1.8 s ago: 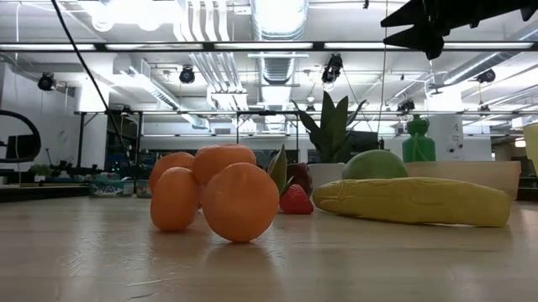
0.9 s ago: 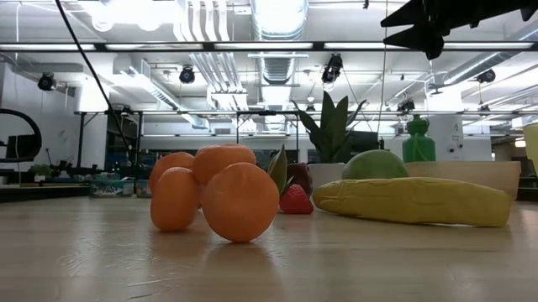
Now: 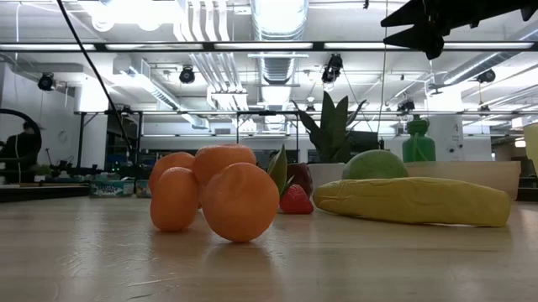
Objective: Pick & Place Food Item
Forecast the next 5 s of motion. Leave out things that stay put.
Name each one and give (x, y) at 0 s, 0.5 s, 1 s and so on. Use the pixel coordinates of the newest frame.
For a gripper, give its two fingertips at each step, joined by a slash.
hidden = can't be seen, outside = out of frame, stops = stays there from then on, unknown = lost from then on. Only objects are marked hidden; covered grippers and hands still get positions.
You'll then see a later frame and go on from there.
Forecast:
yellow bottle: hidden hidden hidden hidden (182, 21) (238, 48) (253, 85) (263, 122) (266, 148) stops
robot's left gripper: outside outside outside outside outside (233, 18)/outside (242, 54)/(252, 40) (259, 99)/(269, 87) (262, 115)/(274, 104) (260, 117)/(276, 103) (268, 97)/(283, 82)

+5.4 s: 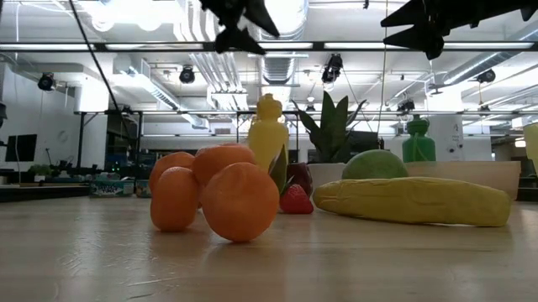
robot's left gripper: (265, 50)/(277, 32) (218, 11)/outside (173, 17)/outside (172, 19)/outside (172, 29)/(175, 6) (164, 60)/(168, 41) (164, 59)/(168, 41) (164, 59)/(168, 41) (162, 64)/(166, 46) (157, 74)/(161, 57) (157, 74)/(161, 57)
robot's right gripper: (381, 25)/(383, 41) (381, 25)/(383, 41) (381, 25)/(383, 41) (381, 25)/(383, 41) (381, 25)/(383, 41) (381, 25)/(383, 41) (381, 23)/(383, 41) (375, 7)/(378, 27) (327, 14)/(333, 30) (284, 53)/(291, 64) (263, 51)/(269, 65)

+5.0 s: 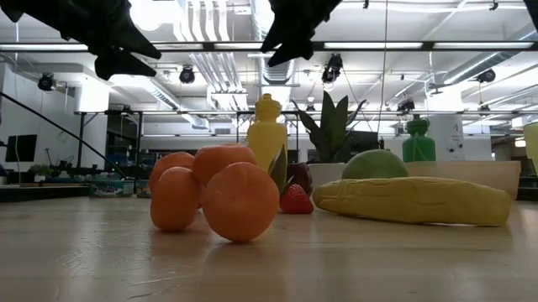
yellow bottle: (267, 151) (267, 151) (267, 151) (267, 151) (267, 151) (267, 151) (267, 151) (267, 151) (268, 141) (285, 115) (350, 85)
robot's right gripper: (263, 51)/(269, 65) (263, 69)/(267, 84) (266, 92)/(266, 102) (271, 99)/(264, 103) (268, 108)/(261, 111) (267, 108)/(261, 111) (267, 108)/(262, 111) (266, 109)/(262, 111) (266, 109)/(263, 110) (286, 70)/(290, 76) (355, 41)/(364, 47)

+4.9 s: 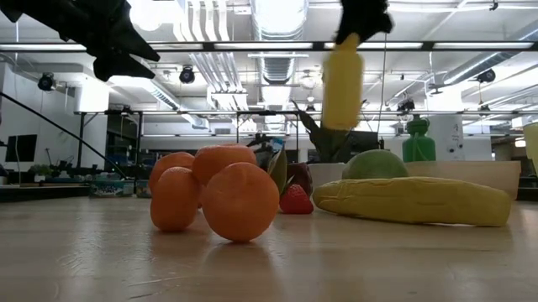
yellow bottle: (342, 85) (384, 84) (400, 102) (396, 129) (396, 145) (397, 154) (393, 158) stops
robot's right gripper: (340, 44)/(348, 51) (388, 38)/(398, 43) (392, 72)/(406, 73) (386, 100)/(401, 100) (390, 115)/(405, 115) (389, 128)/(406, 127) (379, 127)/(398, 125) (381, 102)/(400, 102) (386, 38)/(395, 51) (397, 12)/(394, 30) (402, 6)/(398, 26)

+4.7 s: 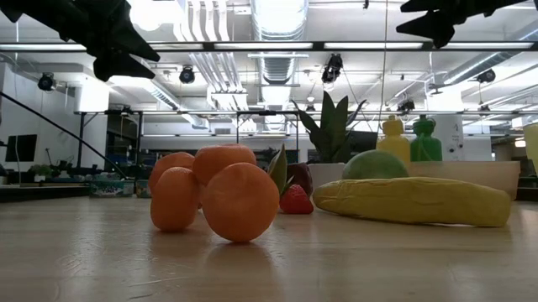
robot's left gripper: (155, 76)/(159, 60) (155, 76)/(159, 60) (155, 76)/(159, 60) (138, 26)/outside (120, 19)/outside outside outside outside outside outside outside

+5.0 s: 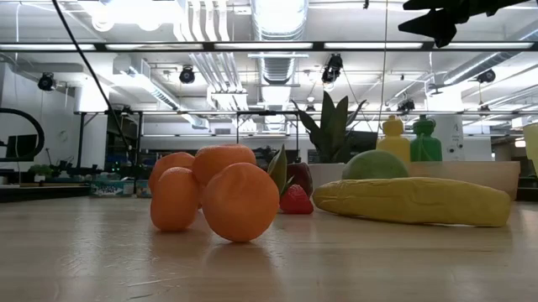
robot's left gripper: outside outside outside outside outside outside outside outside outside outside (180, 10)/outside

